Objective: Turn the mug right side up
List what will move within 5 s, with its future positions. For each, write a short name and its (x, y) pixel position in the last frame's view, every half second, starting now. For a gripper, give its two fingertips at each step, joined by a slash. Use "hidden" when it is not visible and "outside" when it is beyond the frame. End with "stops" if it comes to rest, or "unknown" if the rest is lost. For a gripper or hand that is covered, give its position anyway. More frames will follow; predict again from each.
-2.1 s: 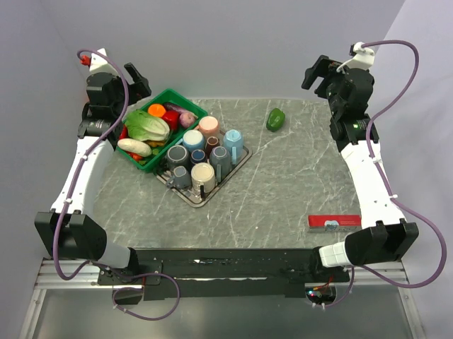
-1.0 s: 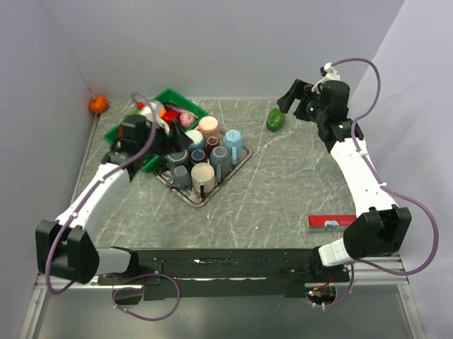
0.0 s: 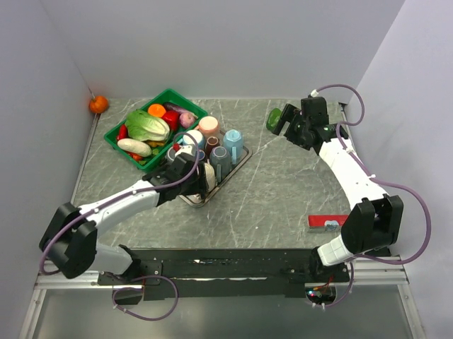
cream mug with black handle: (203, 177) (203, 177) (203, 177) (204, 176) (206, 163) (219, 139) (234, 127) (237, 126) (235, 131) (248, 129) (278, 134)
robot's left gripper: (191, 188)/(207, 187) (198, 188)/(207, 188) (200, 186)/(208, 186) (202, 186)/(206, 186) (201, 177)/(205, 177) (211, 150)/(215, 150) (229, 140)/(231, 140) (233, 144)/(234, 144) (231, 150)/(232, 150) (212, 157)/(226, 159) (176, 168)/(199, 164)
robot's right gripper: (274, 131)/(294, 141) (275, 133)/(295, 143) (277, 136)/(297, 147) (278, 138)/(298, 149) (267, 138)/(285, 145) (237, 174)/(245, 176) (236, 158)/(238, 156) (238, 149)/(236, 148) (236, 150)/(236, 150) (251, 141)/(252, 141) (279, 145)/(282, 145)

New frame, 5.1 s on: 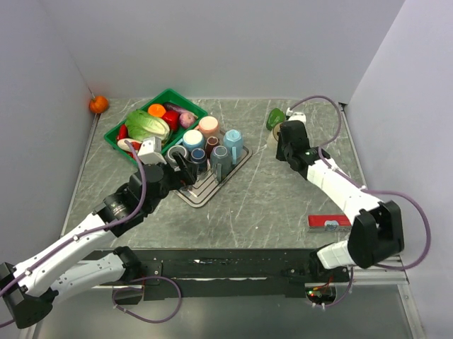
cream mug with black handle: (282, 134) (278, 143) (273, 148) stops
robot's left gripper: (173, 169)/(197, 165) (169, 172)/(193, 168) (168, 176)/(192, 171) (171, 185)/(196, 180) (164, 169)/(188, 168) (170, 175)/(192, 174) (176, 183)/(197, 181) (183, 189)/(199, 188) (185, 187)/(196, 187) (186, 186)/(192, 186) (186, 186)/(189, 186)
robot's right gripper: (281, 150)/(284, 150) (277, 161)/(280, 160) (269, 156)/(280, 156) (266, 140)/(287, 141) (261, 151)/(282, 151) (264, 152)/(285, 153) (263, 153)/(284, 153) (262, 153)/(282, 154) stops

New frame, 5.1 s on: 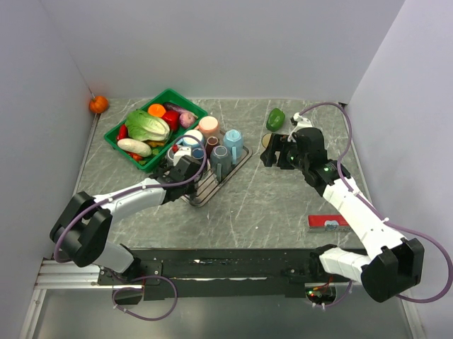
small grey patterned mug: hidden (195, 151) (205, 138) (214, 137) (215, 137) (218, 135) (232, 132) (292, 122) hidden hidden (298, 154)
robot's left gripper: (186, 186)/(189, 186) (189, 169)/(193, 169) (202, 147)/(203, 148) (211, 149)/(211, 151) (214, 152)/(214, 153) (214, 151)/(214, 152) (211, 152)/(220, 161) (195, 161)/(211, 163) (194, 168)/(213, 168) (194, 172)/(215, 171) (194, 175)/(216, 173)
robot's right gripper: (261, 156)/(281, 157) (249, 163)/(266, 163) (227, 167)/(232, 158) (223, 162)/(224, 152) (218, 155)/(218, 149) (215, 152)/(215, 152) (228, 147)/(229, 147) (288, 141)/(291, 141) (298, 162)/(300, 163) (294, 162)/(296, 163) (288, 159)/(303, 162)

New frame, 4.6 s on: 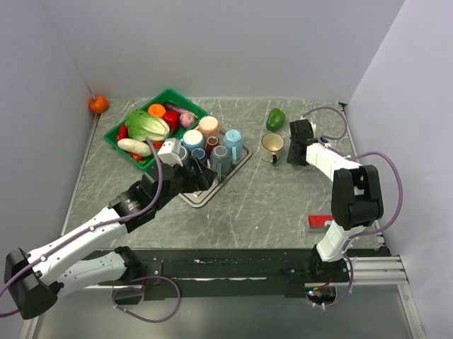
tall grey-teal faceted mug: (220, 162) (220, 162) (220, 162) hidden hidden hidden hidden (218, 133) (228, 127) (233, 128) (238, 129)
robot's left gripper: (195, 174)/(216, 172) (195, 174)/(217, 173) (207, 173)/(230, 173) (216, 166)/(236, 166) (215, 171)/(228, 171) (218, 169)/(224, 169) (220, 168)/(221, 168) (216, 149)/(217, 149) (229, 145)/(230, 145) (236, 148)/(236, 149) (235, 147)/(235, 147)
robot's right gripper: (293, 162)/(298, 163) (288, 155)/(306, 159) (273, 152)/(292, 157) (269, 161)/(286, 165) (270, 162)/(287, 165) (272, 163)/(290, 167) (272, 165)/(290, 169) (266, 164)/(281, 167) (247, 165)/(251, 158) (242, 158)/(243, 152) (237, 153)/(237, 152)

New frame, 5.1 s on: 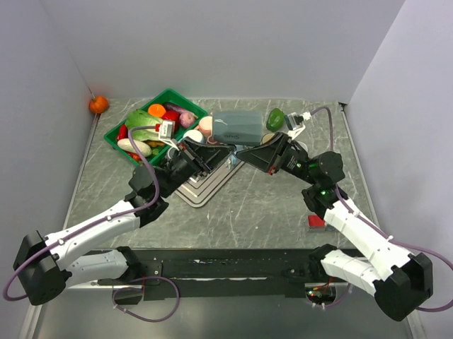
tall grey-teal faceted mug: (238, 129) (248, 125) (289, 117) (347, 125) (335, 143) (325, 148) (325, 148) hidden hidden hidden hidden
robot's left gripper: (235, 147)/(235, 147) (232, 147)/(242, 154) (210, 150)/(227, 155) (199, 158)/(220, 159) (199, 162)/(220, 162) (201, 165)/(222, 165) (202, 168)/(224, 168) (221, 153)/(245, 153) (225, 160)/(245, 159) (226, 157)/(238, 155) (230, 154)/(234, 153)
robot's right gripper: (237, 153)/(237, 152) (246, 145)/(247, 145) (278, 139)/(281, 139) (337, 140)/(340, 142) (326, 159)/(329, 160) (320, 163)/(323, 164) (314, 156)/(331, 161) (299, 131)/(321, 136) (295, 143)/(316, 149) stops

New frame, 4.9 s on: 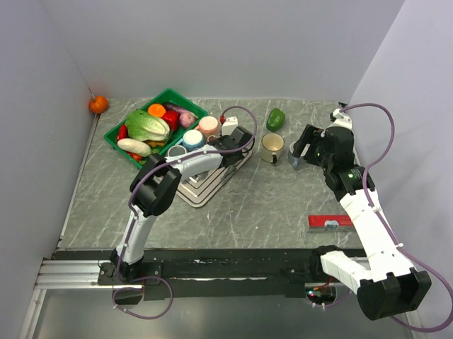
light blue faceted mug: hidden hidden (240, 138) (244, 132) (248, 130) (248, 132) (246, 129) (250, 124) (293, 120) (338, 120) hidden
robot's left gripper: (230, 154)/(235, 153) (232, 154)/(234, 153) (236, 150)/(239, 150) (237, 131)/(239, 131) (246, 148)/(247, 149) (246, 150)/(246, 152) (245, 148)/(245, 150) (248, 144)/(251, 160) (230, 149)/(245, 155) (211, 155)/(231, 157) (208, 159)/(229, 161)
robot's right gripper: (295, 145)/(316, 151) (295, 144)/(315, 151) (296, 142)/(316, 148) (274, 141)/(289, 135) (251, 164)/(253, 149) (247, 158)/(246, 149) (246, 151)/(246, 150) (250, 146)/(251, 145) (296, 126)/(300, 127) (343, 138)/(346, 140) (351, 160)/(354, 162)

